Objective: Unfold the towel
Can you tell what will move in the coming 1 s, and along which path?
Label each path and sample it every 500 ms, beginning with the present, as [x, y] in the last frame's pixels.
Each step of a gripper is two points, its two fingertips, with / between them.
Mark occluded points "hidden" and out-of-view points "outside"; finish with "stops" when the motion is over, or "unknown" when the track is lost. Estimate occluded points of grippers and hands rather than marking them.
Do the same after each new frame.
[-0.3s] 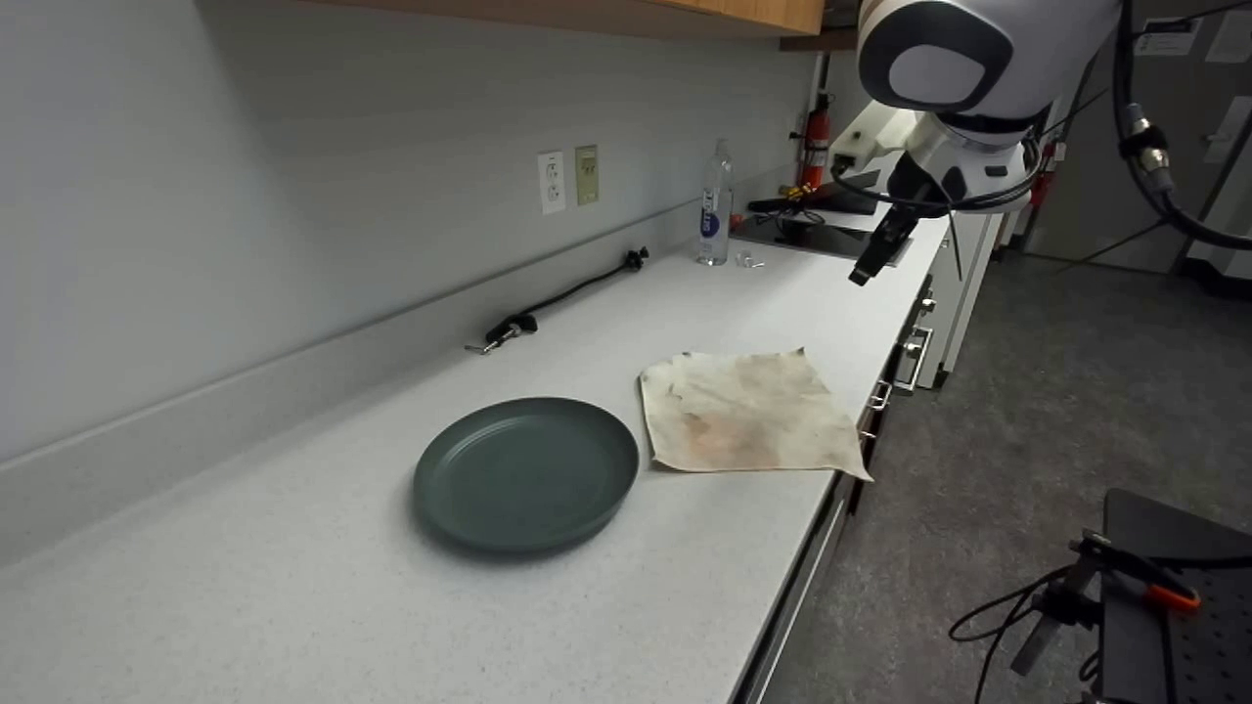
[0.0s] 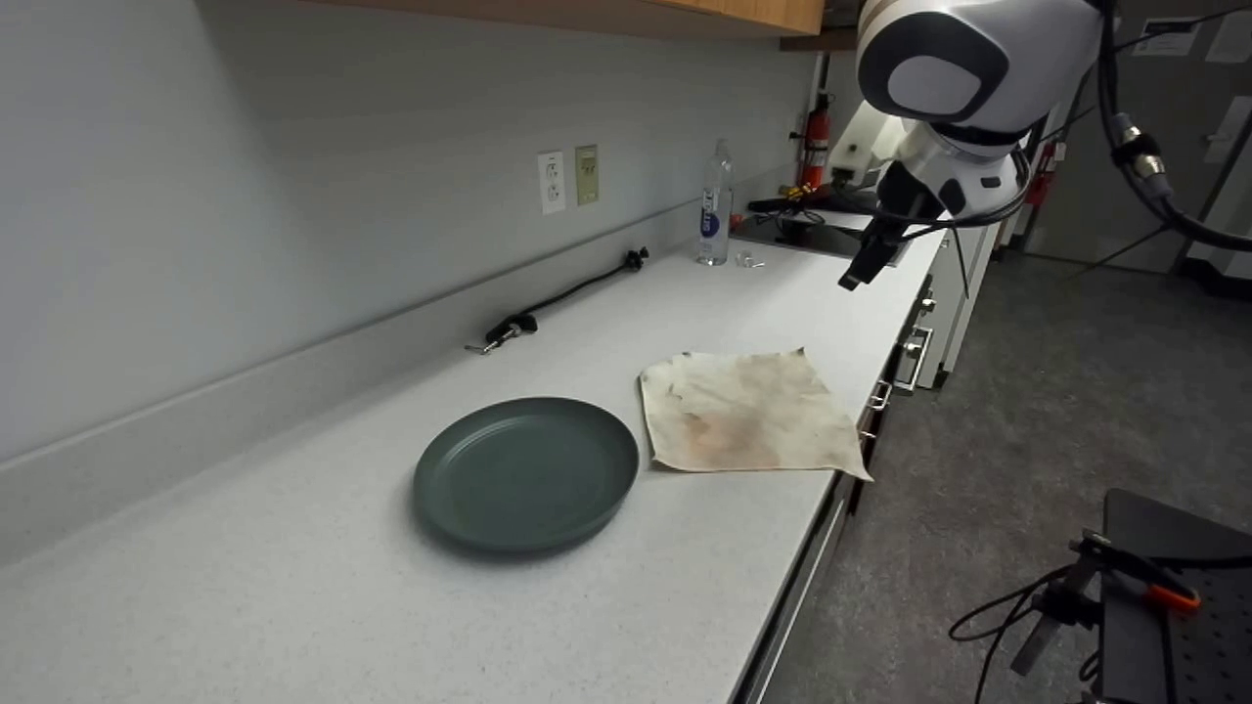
gripper: [848, 284]/[866, 242] [822, 298]/[826, 251] [818, 305]/[820, 257]

